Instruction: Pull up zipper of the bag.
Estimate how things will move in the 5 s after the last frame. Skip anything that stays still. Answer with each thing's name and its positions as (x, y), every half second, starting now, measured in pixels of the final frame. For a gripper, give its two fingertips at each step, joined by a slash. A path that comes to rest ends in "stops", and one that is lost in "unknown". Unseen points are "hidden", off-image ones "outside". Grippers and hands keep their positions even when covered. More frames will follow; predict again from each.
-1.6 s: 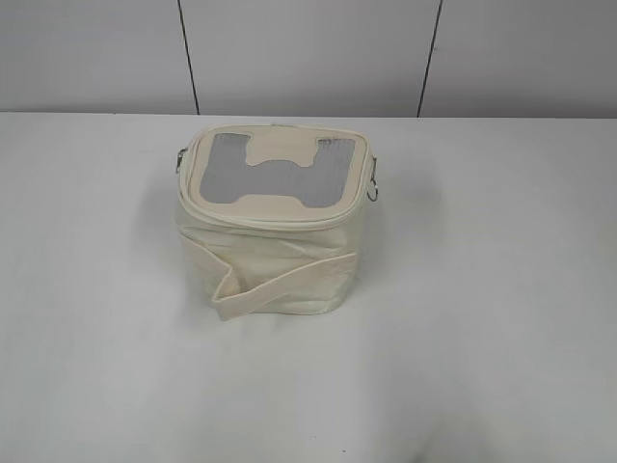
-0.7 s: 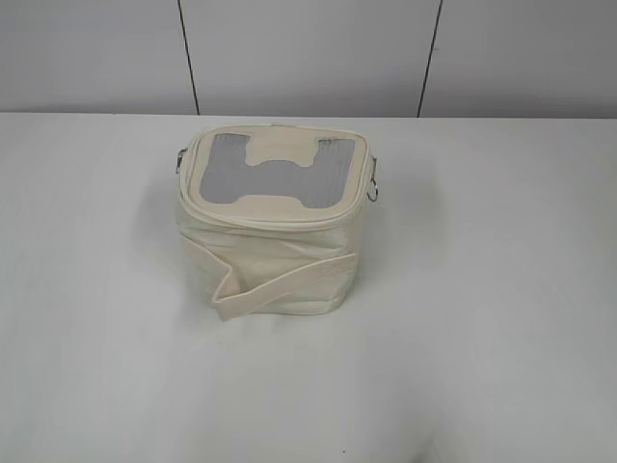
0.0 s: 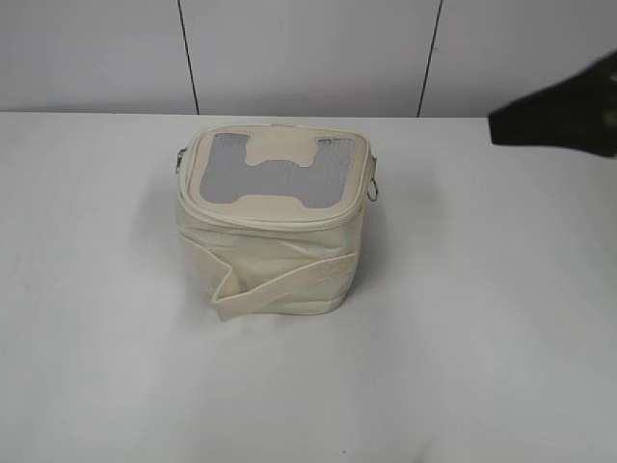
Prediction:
metal ring zipper pull: (180, 160) (180, 160) (181, 159) (181, 155) (182, 152) stops
robot's left gripper: outside outside outside outside (38, 110)/(63, 126) (139, 123)/(153, 149) (169, 129)/(173, 156) (184, 142)/(189, 168) (186, 133)/(191, 158) (194, 133)/(198, 156) (187, 148)/(187, 148)
robot's right gripper: (482, 118)/(497, 111) (265, 71)/(277, 65) (215, 122)/(230, 114) (231, 139)/(234, 138) stops

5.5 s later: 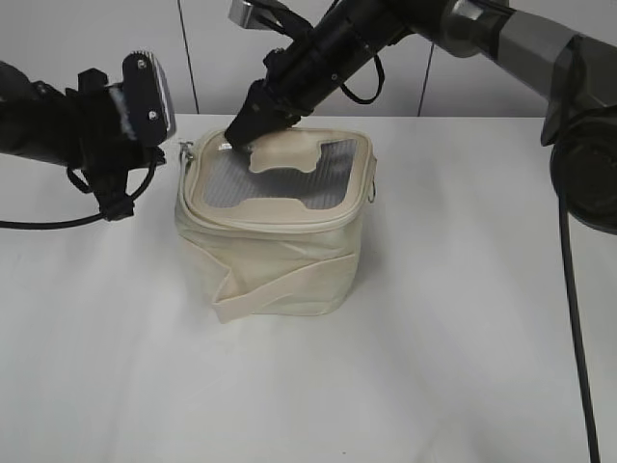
metal ring zipper pull: (185, 152) (184, 151) (183, 150) (183, 150) (186, 155) (187, 157) (188, 157) (185, 159) (168, 179) (172, 207) (176, 235)
robot's left gripper: (159, 155)/(159, 157) (168, 136)/(175, 168) (167, 128)/(172, 157) (159, 115)/(165, 144) (173, 130)/(177, 157) (182, 137)/(187, 164) (185, 149)/(185, 152) (177, 154)/(177, 156) (144, 186)/(144, 186) (169, 217)/(169, 217) (161, 263)/(161, 263)

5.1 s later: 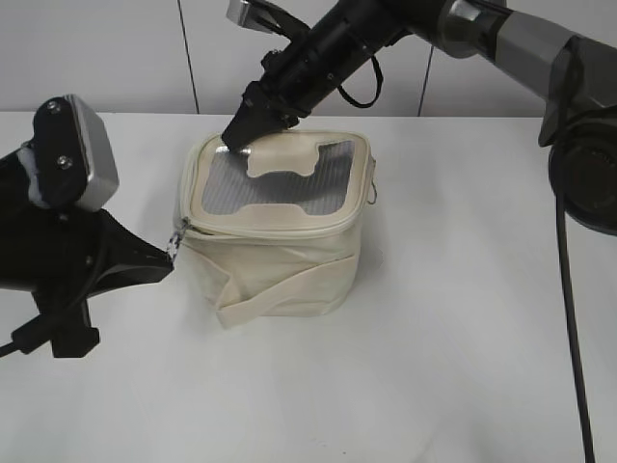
metal ring zipper pull: (176, 239) (222, 252) (298, 256) (284, 253) (280, 264) (278, 265) (278, 265) (277, 263) (277, 261) stops
robot's left gripper: (165, 266)/(165, 266) (228, 284)/(228, 284) (309, 281)/(309, 281) (294, 266)/(307, 293) (132, 163)/(156, 188) (228, 80)/(248, 93) (319, 74)/(330, 86) (326, 121)/(336, 133) (330, 133)/(331, 134) stops
robot's right gripper: (229, 141)/(232, 140) (225, 141)/(228, 140) (225, 141)/(228, 140) (227, 139)/(237, 137) (300, 73)/(317, 76) (399, 126)/(412, 131) (410, 177)/(423, 176) (407, 171)/(420, 170) (388, 183)/(402, 179) (366, 208)/(381, 203) (365, 190)/(380, 184)

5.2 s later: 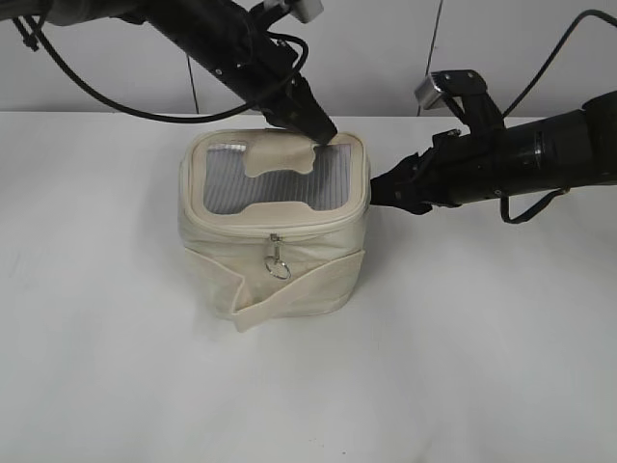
cream fabric bag: (274, 224) (274, 224) (274, 224) (277, 227) (283, 224) (284, 217) (283, 207) (285, 202) (284, 197) stops
metal ring zipper pull: (277, 258) (276, 257) (276, 257) (271, 266) (290, 256) (283, 253) (262, 233) (267, 227) (264, 221) (266, 223) (267, 226)
metal ring zipper pull: hidden hidden hidden (388, 205) (369, 242) (315, 250) (275, 232) (280, 229) stops
robot's left gripper: (330, 133)/(331, 134) (330, 133)/(331, 134) (330, 133)/(331, 134) (333, 134)/(335, 136) (338, 129)/(339, 130) (350, 131)/(352, 132) (351, 127)/(353, 128) (350, 121)/(352, 121) (351, 111)/(354, 111) (328, 103)/(346, 100) (249, 61)/(267, 58)
robot's right gripper: (365, 190)/(380, 184) (363, 202)/(378, 196) (355, 191)/(359, 189) (384, 219)/(387, 218) (378, 264)/(378, 264) (304, 278)/(305, 278) (251, 247)/(252, 247) (257, 248)/(257, 248) (234, 239)/(234, 239) (282, 303)/(315, 292) (458, 333)/(497, 315)

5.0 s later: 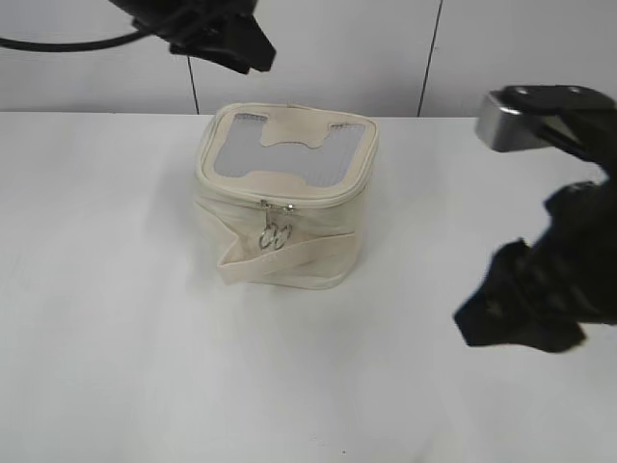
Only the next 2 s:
robot's left gripper: (249, 61)/(267, 58) outside outside stops
robot's right gripper: (458, 333)/(497, 315) outside stops

